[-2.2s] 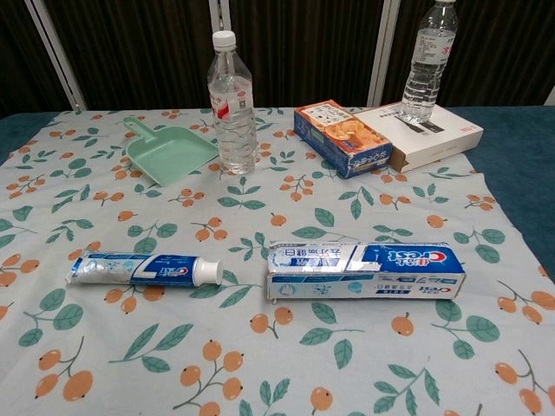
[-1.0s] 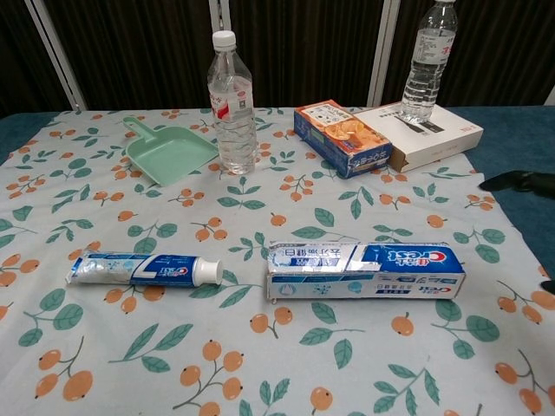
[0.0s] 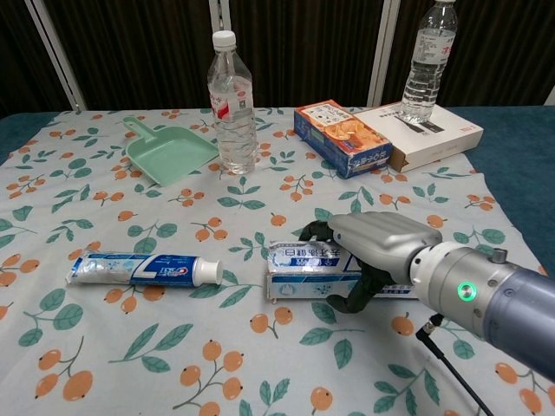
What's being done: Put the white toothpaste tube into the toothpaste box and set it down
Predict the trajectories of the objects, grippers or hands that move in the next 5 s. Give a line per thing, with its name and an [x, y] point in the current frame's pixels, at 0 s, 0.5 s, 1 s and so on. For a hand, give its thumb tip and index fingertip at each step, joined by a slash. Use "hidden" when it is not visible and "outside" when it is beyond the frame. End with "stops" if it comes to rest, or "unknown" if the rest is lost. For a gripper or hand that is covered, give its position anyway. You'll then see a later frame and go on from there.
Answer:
white and blue toothpaste tube: [145, 270] [145, 270] [145, 270] [145, 270] [146, 270] [145, 267] [129, 216] [134, 116] [197, 45] [238, 53] [290, 43]
blue and white toothpaste box: [365, 271] [374, 267] [391, 222] [421, 188] [443, 179] [452, 175] [452, 165] [444, 153] [437, 146] [447, 133] [450, 117]
left robot hand: outside outside [33, 268]/[107, 199] [66, 277]/[126, 222] [92, 287]/[137, 244] [100, 284]/[131, 249] [89, 222]/[109, 197] [90, 118]/[108, 92] [148, 51]/[163, 18] [186, 56]/[205, 22] [238, 42]/[251, 4]
right robot hand: [329, 299]/[301, 241] [334, 284]/[317, 232] [344, 235]/[329, 181] [371, 198]/[356, 144] [392, 188]/[377, 134] [402, 183]/[387, 128] [403, 171]/[390, 115] [396, 158]/[384, 100] [388, 150]/[379, 88] [399, 133]/[397, 73] [401, 116]/[408, 50]

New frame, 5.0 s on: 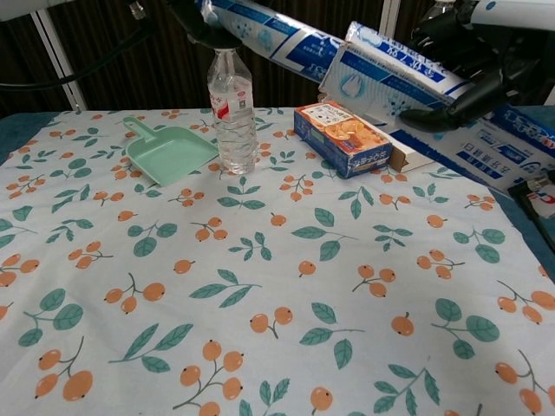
white and blue toothpaste tube: [290, 43] [371, 35] hidden hidden hidden hidden hidden hidden hidden hidden hidden
blue and white toothpaste box: [450, 117] [468, 85] [513, 39] hidden hidden hidden hidden [553, 30] [509, 238] [479, 289] [469, 304]
left robot hand: [238, 42]/[251, 4] [310, 14]/[319, 0] outside outside outside outside outside outside outside outside outside
right robot hand: [401, 116]/[408, 50] [422, 76]/[441, 9] outside outside outside outside outside outside [480, 228]/[485, 188] [438, 279]/[440, 215] [436, 282]/[428, 201]

